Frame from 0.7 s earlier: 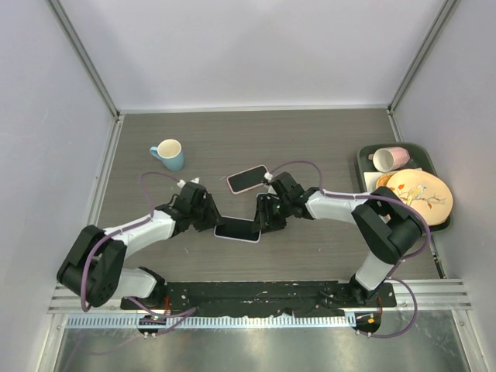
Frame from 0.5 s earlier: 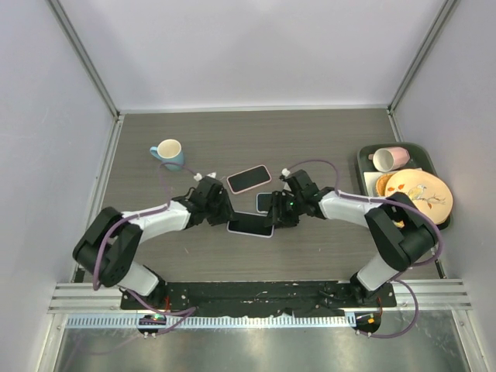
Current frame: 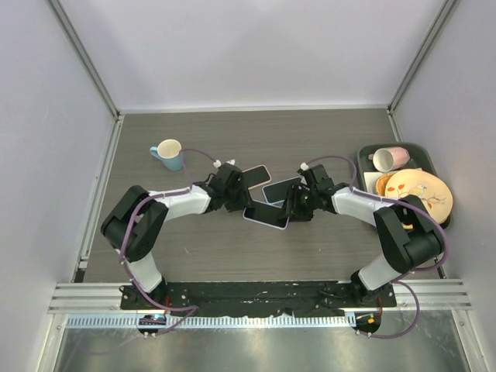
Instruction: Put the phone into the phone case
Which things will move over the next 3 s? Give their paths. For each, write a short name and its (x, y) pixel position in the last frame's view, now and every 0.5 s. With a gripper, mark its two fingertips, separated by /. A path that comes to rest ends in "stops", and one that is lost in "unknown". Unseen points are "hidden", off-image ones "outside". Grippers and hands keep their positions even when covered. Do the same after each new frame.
robot's left gripper: (246, 208)/(255, 206) (251, 202)/(263, 199) (222, 208)/(242, 204) (205, 206)/(227, 201) (182, 205)/(208, 199) (169, 210)/(196, 203) (168, 207)/(195, 200)
robot's right gripper: (278, 216)/(288, 219) (276, 210)/(294, 215) (281, 193)/(302, 195) (284, 190)/(303, 188) (285, 191)/(304, 188) (288, 189)/(307, 186) (292, 187)/(313, 185)

